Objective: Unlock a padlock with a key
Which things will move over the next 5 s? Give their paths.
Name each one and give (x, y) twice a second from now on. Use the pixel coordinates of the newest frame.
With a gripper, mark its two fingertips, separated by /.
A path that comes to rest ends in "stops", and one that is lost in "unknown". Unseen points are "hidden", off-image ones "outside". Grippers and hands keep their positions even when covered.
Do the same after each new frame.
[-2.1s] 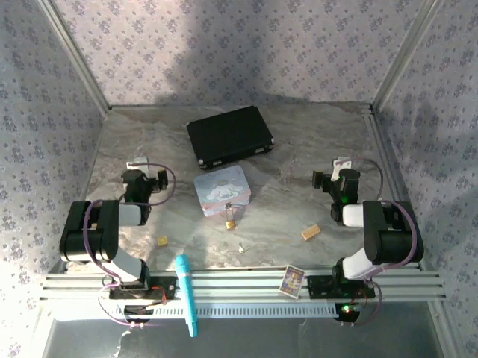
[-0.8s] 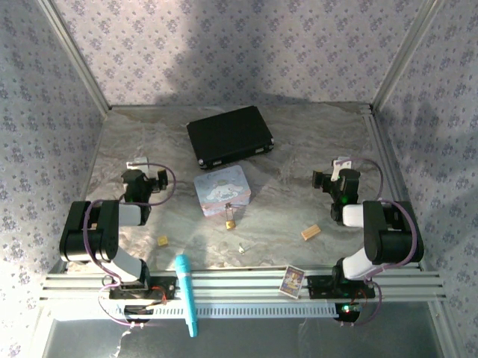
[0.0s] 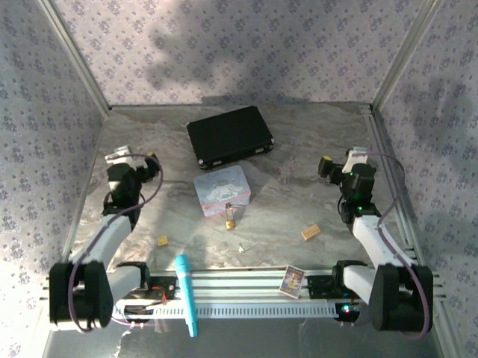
small silver key: (241, 248) (241, 248) (241, 248) hidden hidden hidden hidden (238, 223) (240, 225) (246, 209) (244, 212)
left gripper: (158, 164)/(152, 154) (183, 186)/(177, 176) (215, 216)/(211, 206) (216, 220)/(212, 210) (214, 220)/(210, 211) (214, 221)/(210, 211) (224, 223)/(220, 213) (235, 225)/(231, 215) (241, 220)/(237, 212) (246, 210)/(243, 203) (247, 205)/(244, 198)
right gripper: (320, 167)/(325, 157) (288, 197)/(291, 187) (250, 243)/(248, 233) (241, 256)/(239, 247) (240, 254)/(239, 246) (241, 251)/(240, 248) (241, 239)/(240, 235) (240, 226)/(240, 223) (241, 227)/(241, 225) (246, 210)/(246, 207) (245, 213)/(246, 210)

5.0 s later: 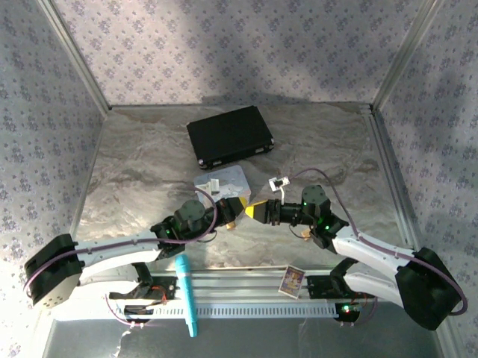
small silver key: (244, 212) (246, 210) (249, 211) (252, 212) (252, 217) (251, 220) (250, 222) (250, 222) (253, 224) (252, 225) (242, 228)
left gripper: (247, 205)/(244, 198) (251, 203)/(249, 197) (243, 206)/(241, 199) (236, 210)/(232, 201) (233, 220)/(231, 210) (231, 223)/(233, 216) (230, 226)/(236, 221) (235, 227)/(241, 222) (238, 226)/(243, 221) (235, 226)/(240, 221) (229, 225)/(234, 220)
right gripper: (245, 213)/(246, 210) (246, 212)/(247, 209) (250, 214)/(250, 211) (253, 215)/(253, 213) (254, 220)/(254, 218) (253, 223)/(253, 220) (252, 225)/(252, 222) (252, 225)/(252, 222) (254, 226)/(254, 224) (254, 227)/(254, 225) (244, 230)/(244, 228)

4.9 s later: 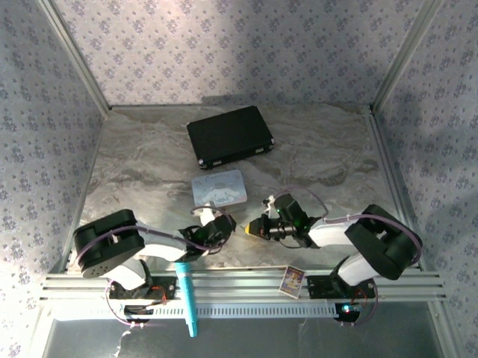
small silver key: (243, 228) (237, 227) (236, 228) (235, 229) (234, 228) (236, 225) (235, 224) (235, 222) (235, 222) (238, 221) (242, 221)
left gripper: (229, 226)/(235, 221) (226, 223)/(231, 218) (226, 222)/(231, 217) (225, 222)/(230, 216) (225, 220)/(230, 215) (225, 219)/(231, 214) (225, 218)/(230, 213) (225, 217)/(230, 212) (226, 217)/(231, 212) (228, 216)/(232, 211) (231, 216)/(235, 211)
right gripper: (245, 230)/(246, 228) (238, 230)/(239, 227) (238, 231)/(238, 228) (236, 231)/(237, 228) (235, 230)/(236, 227) (237, 228)/(238, 225) (237, 226)/(238, 223) (236, 224)/(237, 221) (237, 223)/(238, 221) (239, 223)/(240, 221) (243, 222)/(244, 220)

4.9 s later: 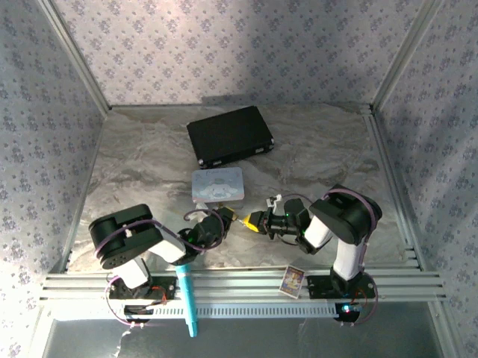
small silver key: (241, 221) (243, 220) (248, 222) (246, 220) (249, 218) (250, 216) (250, 215) (248, 212) (251, 212) (267, 204) (265, 200)
brass padlock: (231, 213) (233, 213) (236, 213) (238, 213) (238, 212) (239, 211) (240, 210) (240, 210) (241, 212) (240, 213) hidden
light blue tin box: (218, 189) (220, 189) (223, 189) (224, 188) (225, 188) (226, 187) (226, 186) (227, 187) stops
left gripper: (230, 216)/(235, 211) (232, 216)/(237, 211) (235, 216)/(240, 210) (237, 215)/(240, 210) (238, 214)/(241, 209) (239, 213)/(242, 208) (240, 212)/(243, 207) (240, 212)/(244, 207) (243, 213)/(246, 207) (247, 212)/(250, 206) (255, 208)/(255, 202)
right gripper: (243, 222)/(243, 220) (245, 222)/(246, 219) (250, 224)/(251, 222) (249, 222)/(249, 220) (251, 220)/(252, 218) (253, 218)/(253, 216) (252, 216)/(253, 213) (251, 213)/(251, 210) (253, 213)/(253, 210) (268, 204)/(268, 201) (266, 200)/(266, 198)

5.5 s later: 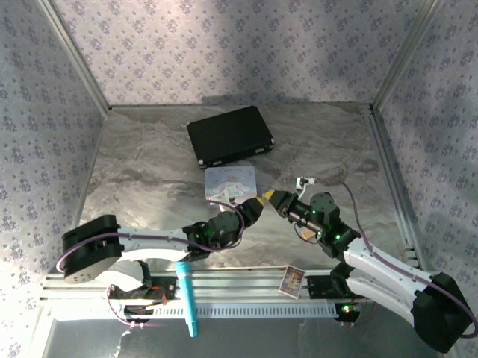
small silver key: (263, 196) (263, 197) (263, 198) (265, 198) (266, 199) (261, 186) (253, 205) (251, 207) (249, 208) (248, 208) (253, 203)
left gripper: (263, 203)/(260, 198) (262, 201)/(258, 196) (261, 200)/(257, 194) (264, 200)/(262, 196) (266, 201)/(264, 198) (261, 188)/(260, 185) (252, 206)/(252, 204) (252, 207)/(252, 205) (249, 209)/(249, 207) (244, 206)/(244, 201) (239, 207)/(237, 198)
right gripper: (264, 196)/(264, 194) (264, 197)/(264, 195) (264, 198)/(264, 196) (265, 199)/(266, 197) (267, 199)/(269, 194) (273, 189)/(276, 183) (258, 209)/(259, 202) (250, 209)/(253, 201) (248, 209)/(250, 204) (248, 208)/(249, 205) (255, 205)/(256, 202)

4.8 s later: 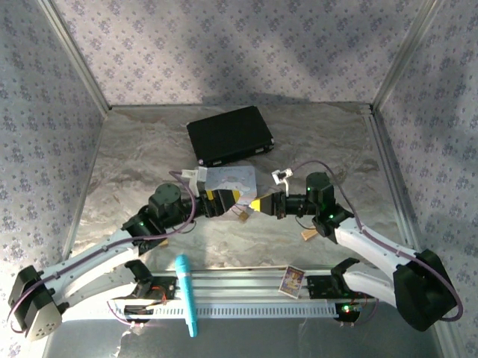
small silver key: (248, 206) (261, 200) (267, 204) (271, 205) (272, 207) (269, 217) (255, 220) (253, 218) (252, 216) stops
left gripper: (239, 200)/(238, 192) (238, 218)/(235, 207) (243, 221)/(244, 211) (242, 221)/(249, 213) (242, 220)/(248, 215) (241, 221)/(246, 216) (241, 218)/(246, 213) (241, 216)/(245, 211) stops
right gripper: (249, 207)/(250, 204) (264, 201)/(264, 199) (270, 206)/(270, 204) (274, 207)/(274, 205) (274, 209)/(274, 207) (271, 218)/(271, 216) (258, 222)/(259, 220) (257, 220)/(258, 218) (255, 219)/(256, 216) (253, 218)/(254, 215) (251, 217)/(252, 214)

